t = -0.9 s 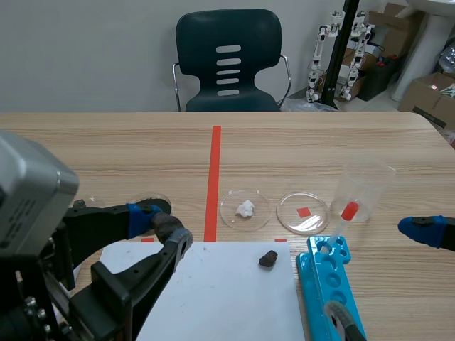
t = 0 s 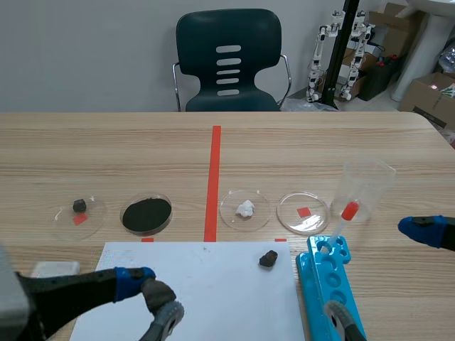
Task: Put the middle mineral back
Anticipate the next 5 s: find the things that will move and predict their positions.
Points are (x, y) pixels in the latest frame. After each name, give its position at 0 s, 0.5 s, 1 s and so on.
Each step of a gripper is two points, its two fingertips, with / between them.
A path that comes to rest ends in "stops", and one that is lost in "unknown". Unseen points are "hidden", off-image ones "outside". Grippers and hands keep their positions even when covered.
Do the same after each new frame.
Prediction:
dark brown mineral: (159, 296) (185, 283) (192, 258) (196, 245) (195, 252) (196, 257) stops
robot's left gripper: (150, 283)/(167, 302) (177, 278)/(190, 291) (190, 232)/(202, 239) (192, 245)/(202, 250) (192, 249)/(203, 254) (189, 254)/(205, 260) (177, 247)/(221, 269) (171, 228)/(219, 251) stops

